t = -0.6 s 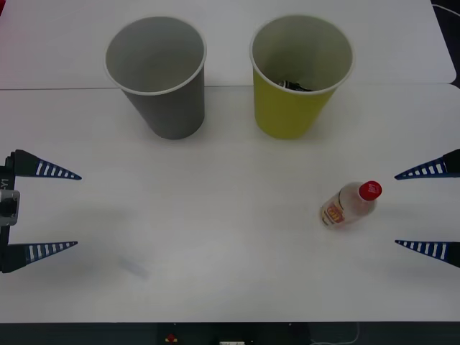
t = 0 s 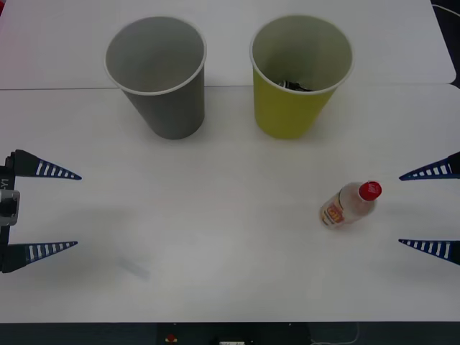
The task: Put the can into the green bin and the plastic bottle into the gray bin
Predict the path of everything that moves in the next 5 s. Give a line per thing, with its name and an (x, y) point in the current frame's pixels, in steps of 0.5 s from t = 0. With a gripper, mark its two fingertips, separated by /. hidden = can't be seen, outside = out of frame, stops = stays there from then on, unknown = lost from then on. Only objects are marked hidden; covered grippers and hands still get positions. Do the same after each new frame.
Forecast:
plastic bottle with red cap: (349, 205) (349, 205) (349, 205) (349, 205) (349, 205) (348, 206) (345, 209) (349, 202) (353, 194) (352, 182) (331, 145)
robot's right gripper: (404, 238)/(404, 181) (400, 236)/(403, 182) (389, 244)/(394, 192) (374, 238)/(384, 191) (355, 232)/(368, 189) (335, 232)/(350, 190) (333, 219)/(339, 202) (336, 215)/(339, 207) (342, 214)/(343, 206) (336, 192)/(338, 184) (312, 155)/(316, 149)

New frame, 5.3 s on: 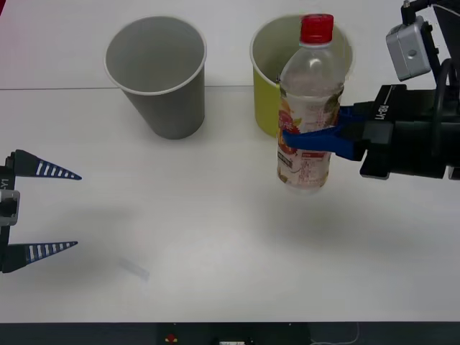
plastic bottle with red cap: (309, 110) (269, 55) (228, 26) (193, 10) (171, 20) (157, 39) (175, 99) stops
robot's right gripper: (286, 123)/(292, 117) (249, 66)/(255, 60) (208, 15)/(214, 10) outside (138, 5)/outside (120, 12)/outside outside (217, 18)/outside (285, 101)/(305, 49) (341, 168)/(350, 110) (384, 216)/(387, 156)

